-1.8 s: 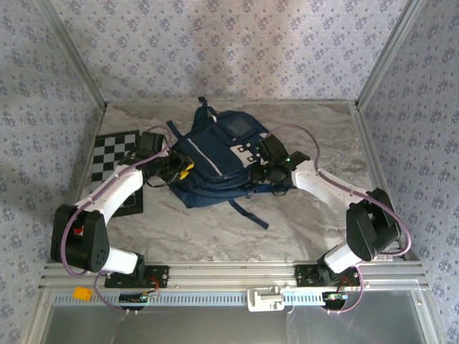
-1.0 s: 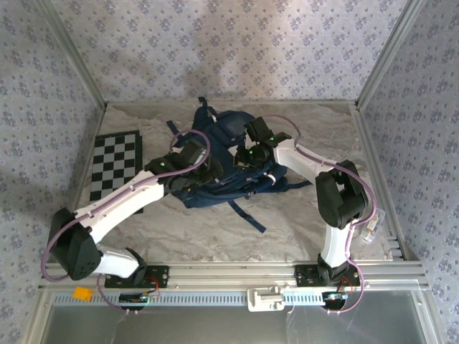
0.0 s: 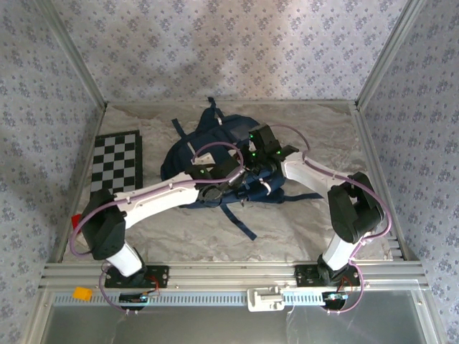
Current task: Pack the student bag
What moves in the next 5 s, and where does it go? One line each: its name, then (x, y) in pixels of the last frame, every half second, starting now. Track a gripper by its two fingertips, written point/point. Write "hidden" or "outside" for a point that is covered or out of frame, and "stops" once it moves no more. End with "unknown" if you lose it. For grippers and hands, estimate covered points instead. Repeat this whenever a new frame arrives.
navy blue backpack: (219, 161) (219, 161) (219, 161) (219, 160) (220, 159) (223, 158) (222, 156) (216, 152) (214, 152) (215, 152) (220, 152)
robot's left gripper: (205, 189)/(229, 176) (200, 192)/(223, 179) (194, 189)/(212, 180) (204, 183)/(216, 177) (212, 175)/(215, 173) (201, 172)/(201, 172) (216, 179)/(216, 179) (227, 184)/(227, 184) (224, 184)/(224, 184) (210, 184)/(210, 184) (238, 177)/(238, 177)
robot's right gripper: (232, 163)/(232, 163) (231, 161)/(232, 161) (230, 161)/(231, 161) (230, 161)/(230, 161) (230, 158)/(230, 159) (232, 155)/(232, 155) (236, 145)/(236, 145) (242, 153)/(249, 158) (232, 162)/(232, 162) (245, 156)/(245, 157) (254, 150)/(263, 156)

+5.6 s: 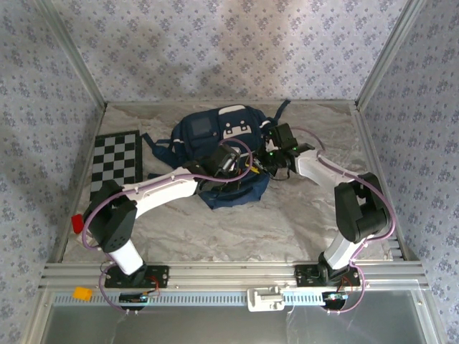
navy blue backpack: (224, 153) (235, 155) (242, 153) stops
small clear plastic case: (372, 225) (372, 225) (372, 225) (372, 225) hidden hidden hidden (363, 217) (358, 214) (352, 210) (340, 204)
robot's left gripper: (237, 178)/(237, 178) (216, 184)/(216, 184) (212, 171)/(212, 171) (211, 177)/(226, 179) (235, 185)/(254, 185) (242, 184)/(263, 185) (241, 184)/(263, 185) (244, 179)/(269, 180) (234, 174)/(259, 176) (233, 173)/(258, 176) (229, 162)/(251, 175)
robot's right gripper: (248, 164)/(250, 166) (268, 156)/(268, 156) (272, 157)/(273, 157) (301, 176)/(319, 189) (359, 199)/(375, 222) (360, 211)/(372, 235) (354, 205)/(367, 228) (352, 207)/(364, 230) (348, 208)/(359, 224) (348, 209)/(356, 218) (331, 198)/(339, 205)

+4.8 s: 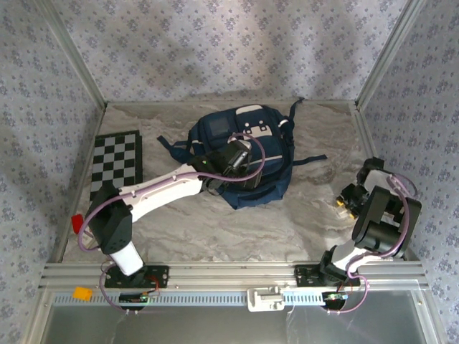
navy blue backpack: (243, 153) (243, 153) (243, 153) (249, 157) (252, 160) (252, 160) (252, 159) (252, 159) (254, 159) (259, 158) (261, 157)
small clear plastic case: (349, 208) (326, 198) (317, 195) (301, 181) (279, 168) hidden hidden hidden hidden hidden hidden
robot's left gripper: (229, 166)/(254, 174) (239, 163)/(255, 182) (241, 159)/(247, 168) (255, 139)/(255, 139) (264, 146)/(264, 146) (263, 148)/(263, 147) (257, 157)/(268, 155) (220, 162)/(233, 154) (229, 166)/(236, 161) (252, 165)/(252, 165) (253, 166)/(253, 166)
robot's right gripper: (342, 205)/(350, 213) (319, 197)/(328, 203) (309, 195)/(319, 200) (291, 180)/(300, 185) (275, 162)/(285, 170) (278, 163)/(286, 172) (285, 161)/(293, 168) (278, 184)/(289, 190) (273, 178)/(282, 183) (283, 154)/(296, 160) (279, 183)/(298, 188)

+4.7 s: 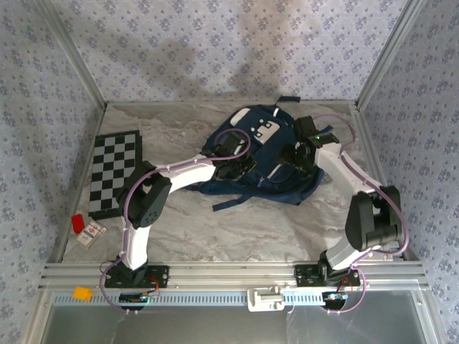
navy blue backpack: (261, 157) (261, 157) (262, 157) (262, 157) (255, 155) (247, 152) (242, 150) (242, 150) (237, 149) (227, 144) (223, 142)
robot's left gripper: (253, 165)/(253, 165) (253, 166)/(253, 166) (253, 165)/(253, 165) (253, 165)/(254, 165) (250, 163)/(250, 163) (231, 151)/(231, 151) (214, 164)/(222, 157) (233, 172)/(234, 171) (221, 165)/(221, 165) (200, 152)/(200, 152) (199, 165)/(207, 155)
robot's right gripper: (283, 161)/(302, 168) (265, 190)/(279, 194) (258, 182)/(266, 185) (262, 183)/(268, 185) (267, 183)/(268, 183) (260, 183)/(260, 183) (241, 184)/(241, 184) (241, 184)/(241, 184) (262, 174)/(262, 174) (258, 175)/(258, 175) (247, 166)/(252, 166)

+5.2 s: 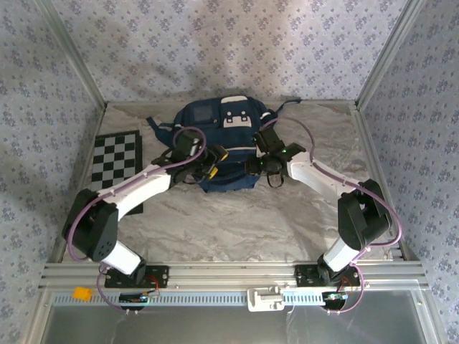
navy blue backpack: (223, 142) (223, 142) (222, 143) (221, 143) (221, 143) (221, 143) (220, 143) (219, 142) (218, 144) (219, 150) (219, 150)
robot's left gripper: (216, 168)/(224, 155) (226, 167)/(230, 155) (227, 160)/(227, 160) (221, 155)/(221, 155) (221, 155)/(221, 155) (220, 154)/(220, 154) (220, 154)/(220, 153) (219, 153)/(219, 153) (219, 153)/(219, 153) (217, 160)/(217, 160) (217, 161)/(217, 161)
robot's right gripper: (250, 168)/(257, 168) (255, 173)/(263, 173) (255, 174)/(264, 173) (237, 164)/(248, 161) (237, 168)/(249, 164) (229, 167)/(243, 161) (234, 162)/(247, 157) (230, 164)/(239, 160) (237, 159)/(238, 159) (246, 173)/(247, 173) (230, 171)/(238, 168)

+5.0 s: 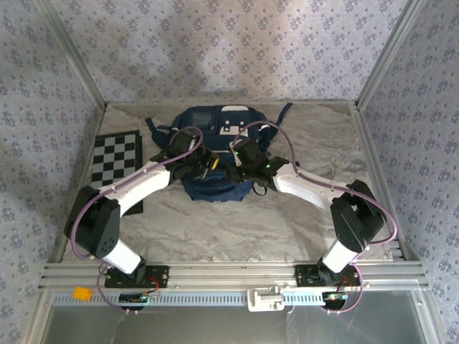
robot's left gripper: (217, 161)/(217, 161) (217, 159)/(217, 159) (218, 158)/(218, 158) (217, 160)/(217, 160) (206, 162)/(206, 162) (207, 160)/(207, 160) (208, 158)/(208, 158) (211, 155)/(211, 155) (209, 159)/(209, 159) (198, 161)/(198, 161) (196, 167)/(202, 155)
robot's right gripper: (230, 171)/(238, 168) (228, 169)/(238, 166) (231, 166)/(236, 164) (238, 164)/(238, 164) (234, 173)/(234, 173) (220, 172)/(228, 170) (218, 171)/(228, 167) (222, 164)/(226, 163) (229, 163)/(229, 163) (236, 173)/(236, 173) (224, 180)/(224, 180)

